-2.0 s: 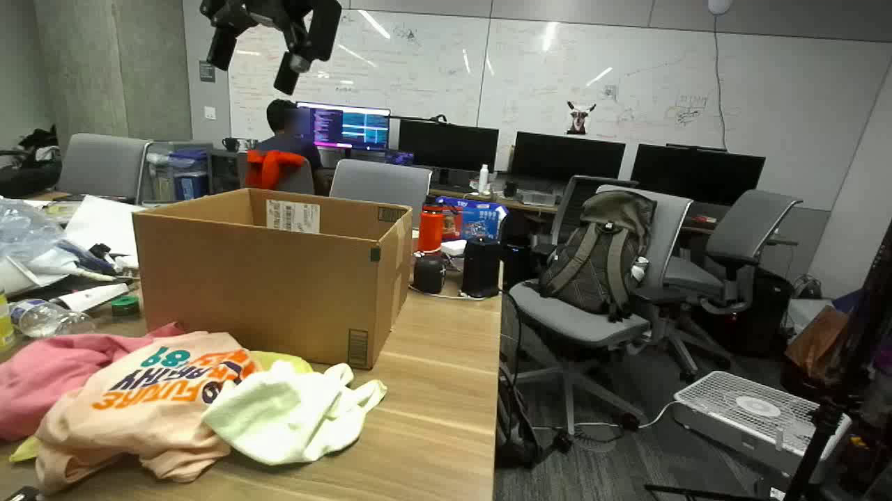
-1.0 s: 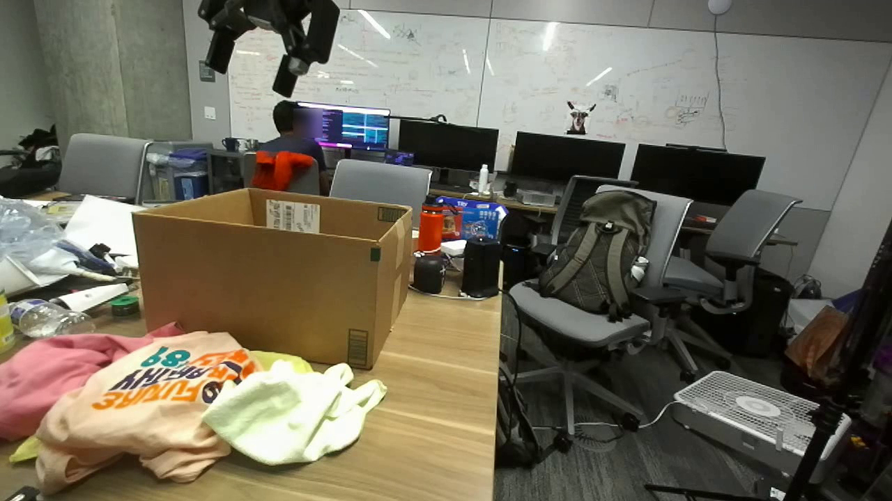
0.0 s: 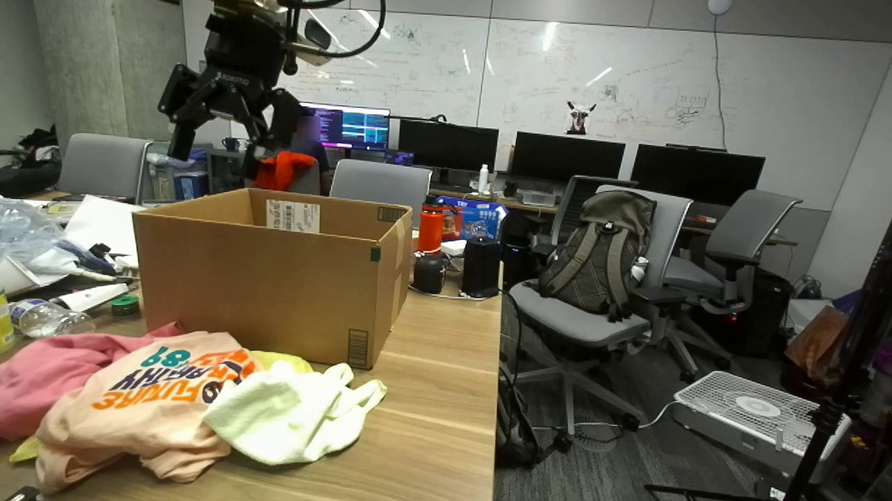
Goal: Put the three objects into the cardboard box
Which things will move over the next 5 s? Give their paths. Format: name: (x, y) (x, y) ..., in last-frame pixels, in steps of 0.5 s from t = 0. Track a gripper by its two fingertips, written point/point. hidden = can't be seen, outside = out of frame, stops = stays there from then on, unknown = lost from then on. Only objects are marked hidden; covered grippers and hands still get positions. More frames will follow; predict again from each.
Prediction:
gripper: (247, 180)/(182, 162) (259, 206)/(197, 191) (286, 230)/(227, 220) (298, 268)/(246, 257) (333, 288)/(290, 275) (335, 303)/(294, 289) (316, 326)/(275, 311) (294, 347)/(258, 325) (294, 365)/(261, 341) (283, 377)/(247, 351) (258, 379)/(218, 350)

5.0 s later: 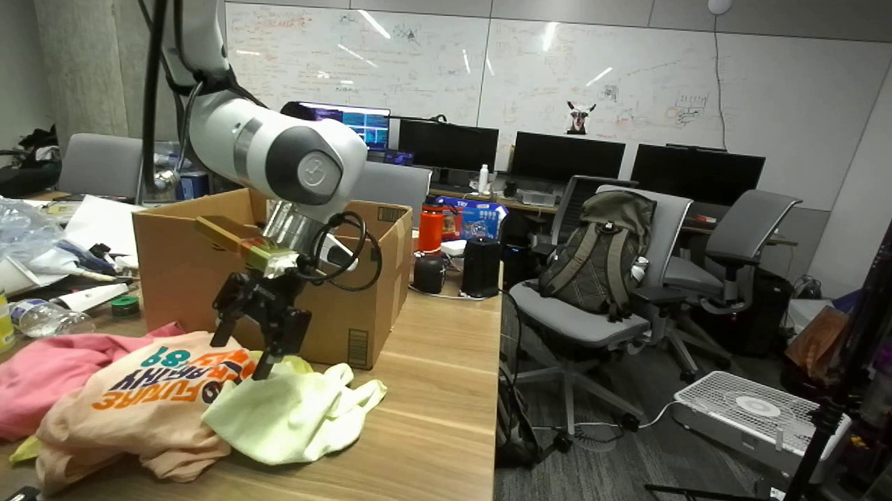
pale green cloth: (291, 413) (291, 413) (291, 413) (291, 413) (294, 410) (297, 407) (298, 392) (302, 365) (308, 298) (315, 229) (311, 175)
gripper: (258, 379)/(218, 350) (264, 407)/(224, 377) (260, 417)/(220, 387) (257, 430)/(217, 399) (257, 415)/(234, 398) (268, 383)/(267, 383) (283, 353)/(282, 352) (296, 306)/(295, 305) (311, 239)/(310, 238) (314, 165)/(313, 165) (306, 112)/(305, 112)

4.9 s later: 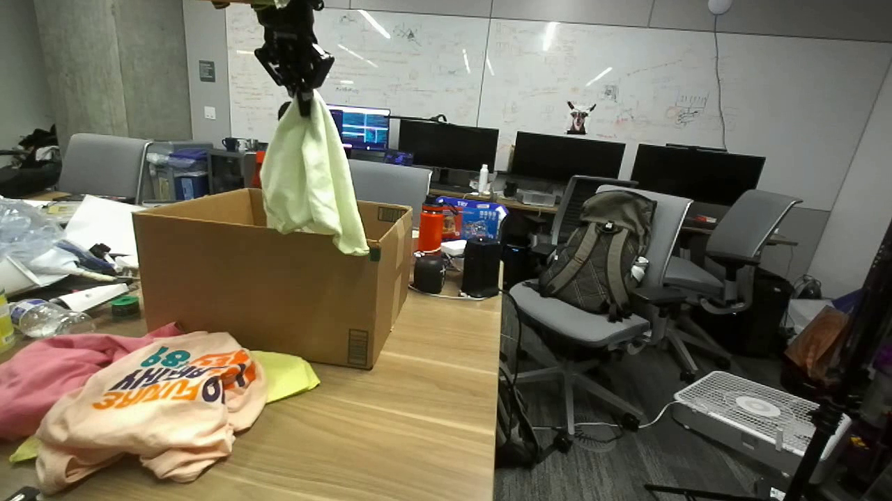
pale green cloth: (311, 175) (309, 173) (304, 196) (300, 196) (282, 204) (280, 228) hidden hidden hidden hidden hidden
gripper: (307, 116)/(306, 116) (304, 119)/(303, 118) (296, 142)/(294, 142) (297, 141)/(296, 141) (277, 144)/(276, 144) (295, 143)/(278, 142) (317, 136)/(278, 137) (310, 113)/(264, 118) (298, 114)/(248, 120) (273, 145)/(221, 145) (260, 193)/(208, 189)

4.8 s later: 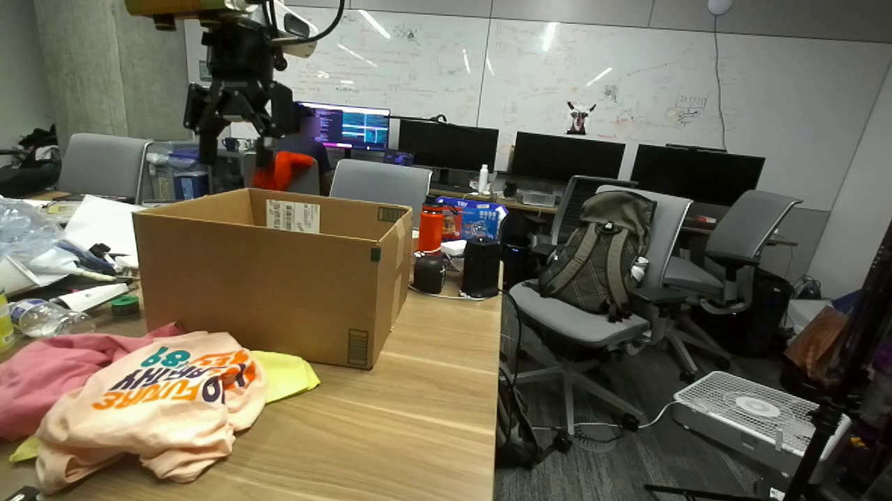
gripper: (264, 171)/(212, 169) (255, 223)/(204, 217) (241, 261)/(189, 253) (225, 298)/(171, 287) (224, 330)/(169, 320) (215, 326)/(162, 311) (207, 334)/(155, 317) (218, 366)/(169, 347) (229, 380)/(182, 361) (224, 375)/(178, 355) (217, 398)/(171, 377)

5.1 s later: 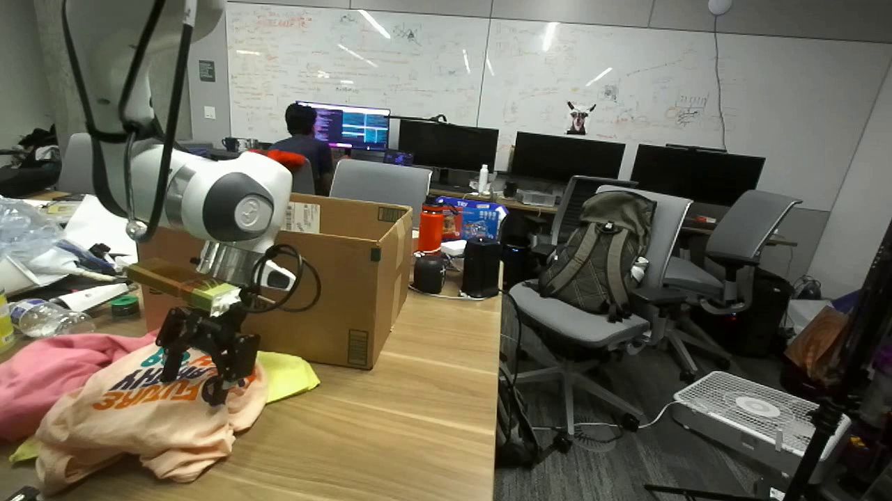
peach printed shirt: (151, 409) (151, 411) (151, 412) (159, 406) (189, 382) (238, 328) (274, 277) (293, 223) (309, 175) (316, 177) (321, 176)
gripper: (216, 403)/(169, 382) (211, 418)/(165, 397) (204, 410)/(182, 400) (207, 382)/(204, 380) (232, 332)/(229, 331) (261, 255)/(259, 254) (278, 209)/(276, 208) (302, 154)/(300, 154) (318, 83)/(316, 83) (320, 96)/(317, 96) (327, 123)/(325, 123)

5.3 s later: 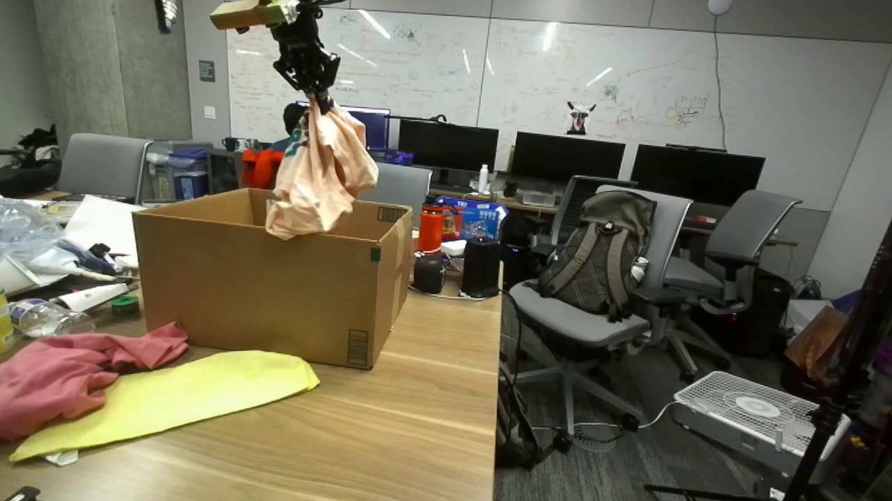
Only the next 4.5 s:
peach printed shirt: (321, 171) (317, 165) (306, 162) (294, 163) hidden hidden hidden hidden hidden hidden
gripper: (326, 113)/(323, 113) (323, 104)/(321, 105) (307, 99)/(305, 99) (304, 105)/(294, 105) (323, 107)/(293, 109) (317, 108)/(279, 115) (295, 109)/(253, 118) (257, 144)/(207, 147) (190, 196)/(129, 192) (146, 228)/(74, 220)

